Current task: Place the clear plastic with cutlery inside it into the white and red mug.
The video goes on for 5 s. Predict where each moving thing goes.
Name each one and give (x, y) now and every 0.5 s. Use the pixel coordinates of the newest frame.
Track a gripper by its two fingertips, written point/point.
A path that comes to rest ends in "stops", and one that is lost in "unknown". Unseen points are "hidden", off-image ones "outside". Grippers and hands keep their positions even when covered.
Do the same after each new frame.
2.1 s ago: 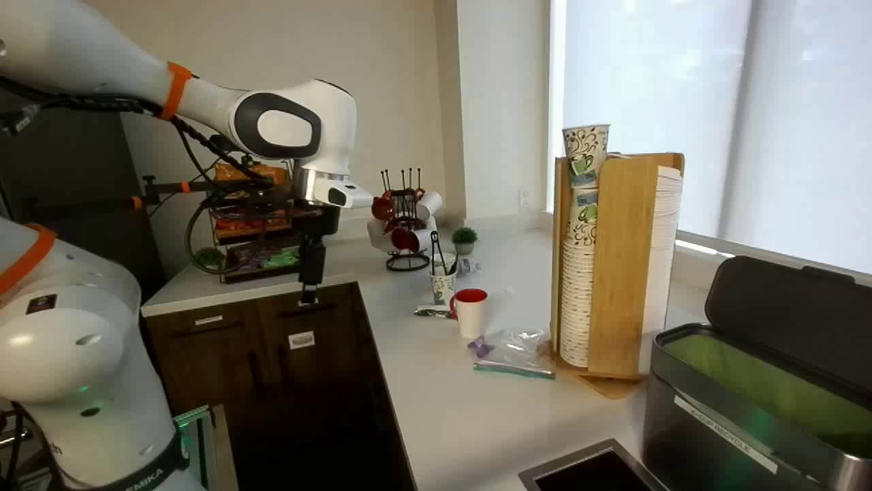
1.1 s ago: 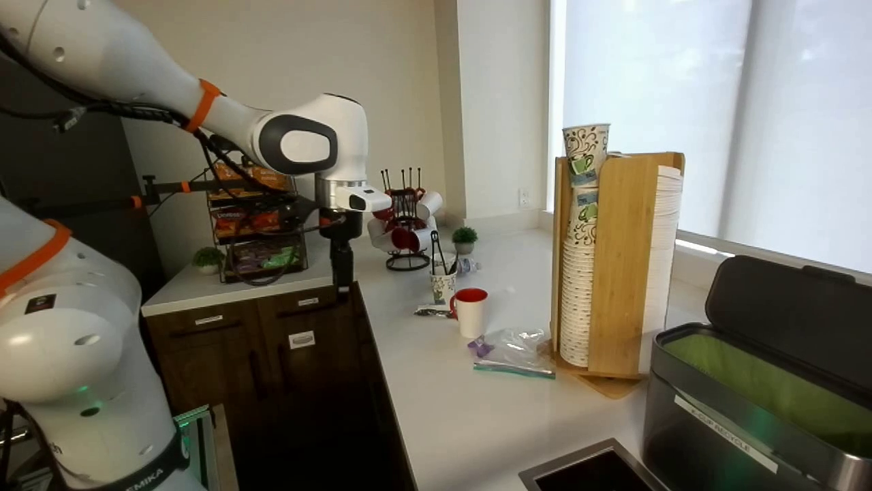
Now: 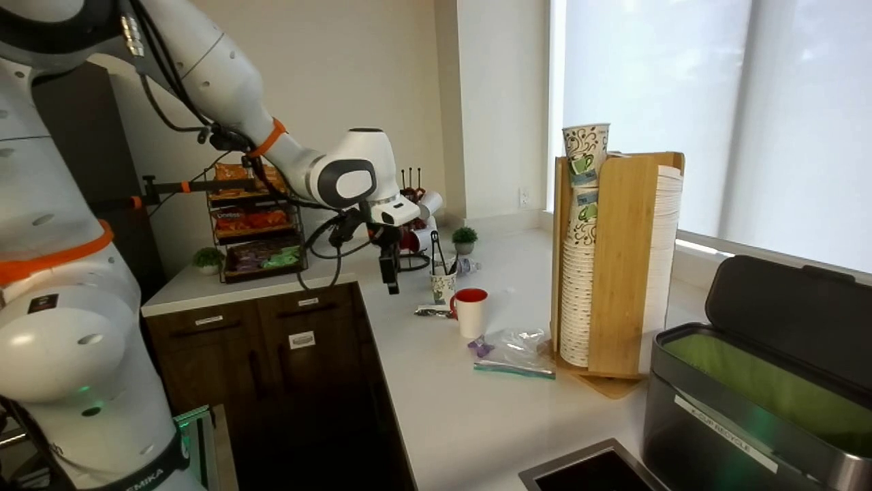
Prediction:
clear plastic packet of black cutlery: (437, 312) (437, 312) (437, 312) (437, 312) (437, 312) (437, 312) (437, 307) (437, 298) (437, 289) (454, 268) (451, 239)
patterned paper cup: (443, 289) (443, 289) (443, 289) (443, 289) (443, 289) (443, 289) (446, 283) (450, 273) (455, 263) (484, 271) (508, 278)
patterned paper cup with black utensils: (443, 278) (443, 278) (443, 278) (443, 278) (443, 278) (443, 278) (439, 278) (433, 277) (428, 277) (420, 282) (420, 281)
gripper: (395, 293)/(396, 274) (416, 291)/(413, 269) (419, 296)/(415, 275) (423, 305)/(418, 285) (421, 310)/(414, 295) (423, 312)/(417, 301) (428, 314)/(425, 308) (423, 305)/(422, 304) (425, 295)/(425, 294) (437, 277)/(437, 275) (433, 248)/(433, 245)

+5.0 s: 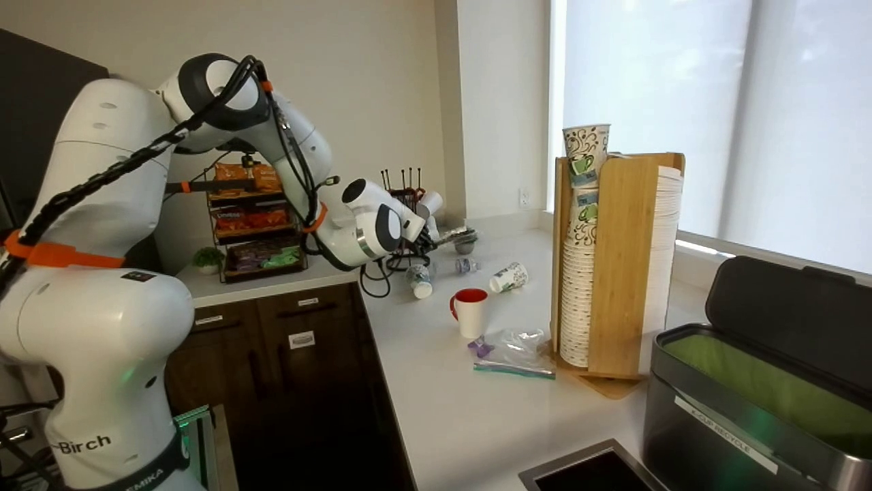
clear plastic packet of black cutlery: (451, 239) (465, 248) (472, 255) (476, 261) (479, 267) (478, 273) (476, 280) stops
gripper: (433, 248)/(433, 245) (445, 252)/(444, 249) (457, 274)/(457, 272) (462, 296)/(463, 294) (468, 285)/(468, 284) (474, 287)/(474, 286) (468, 299)/(468, 298) (467, 300)/(466, 296) (468, 301)/(467, 297) (470, 299)/(470, 298) (471, 293)/(471, 292)

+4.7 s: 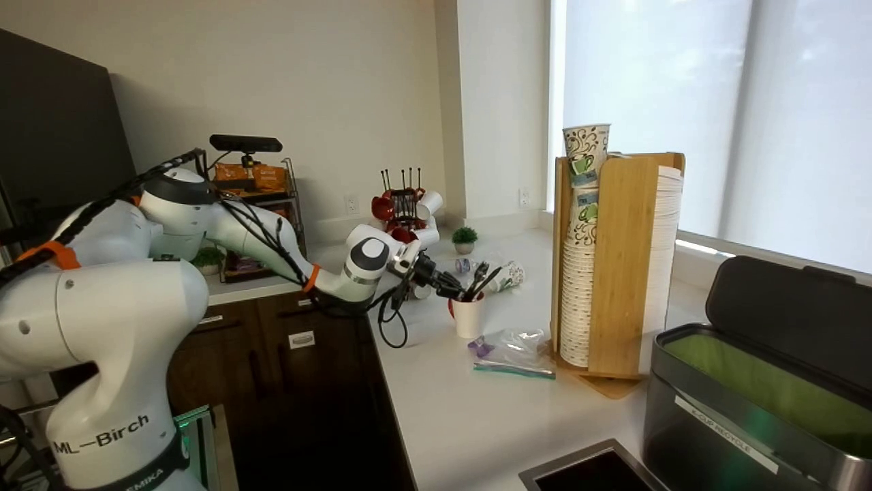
clear plastic packet of black cutlery: (476, 285) (478, 285) (480, 284) (484, 291) (489, 301) (489, 301) (489, 301) (489, 301) (490, 301) (494, 286) (496, 260)
gripper: (470, 299)/(470, 298) (470, 288)/(470, 287) (469, 286)/(469, 285) (469, 289)/(470, 283) (463, 290)/(465, 278) (466, 287)/(468, 274) (484, 285)/(484, 271) (481, 292)/(481, 278) (482, 290)/(482, 283) (485, 277)/(485, 276) (485, 247)/(485, 246)

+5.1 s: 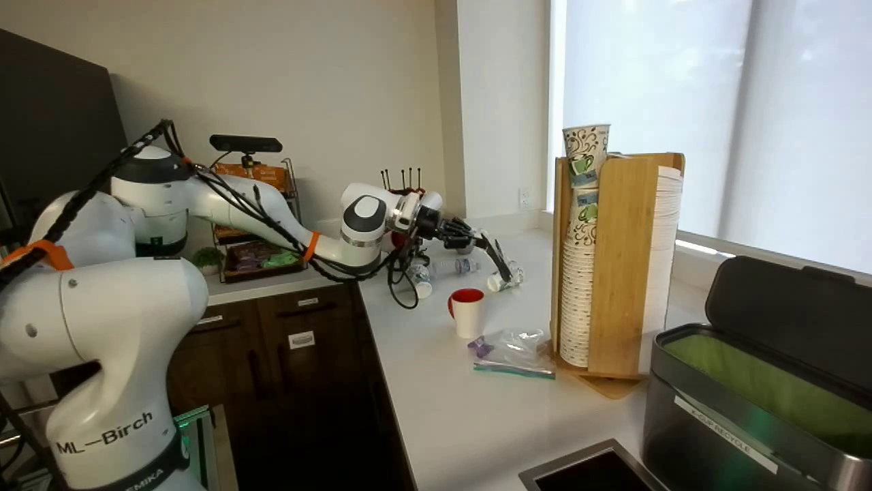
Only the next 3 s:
clear plastic packet of black cutlery: (496, 256) (477, 259) (460, 263) (461, 269) (466, 278) (467, 287) (473, 293)
gripper: (484, 246)/(484, 245) (471, 246)/(471, 245) (453, 251)/(454, 250) (455, 256)/(456, 255) (464, 266)/(464, 265) (461, 274)/(464, 266) (457, 245)/(461, 224)

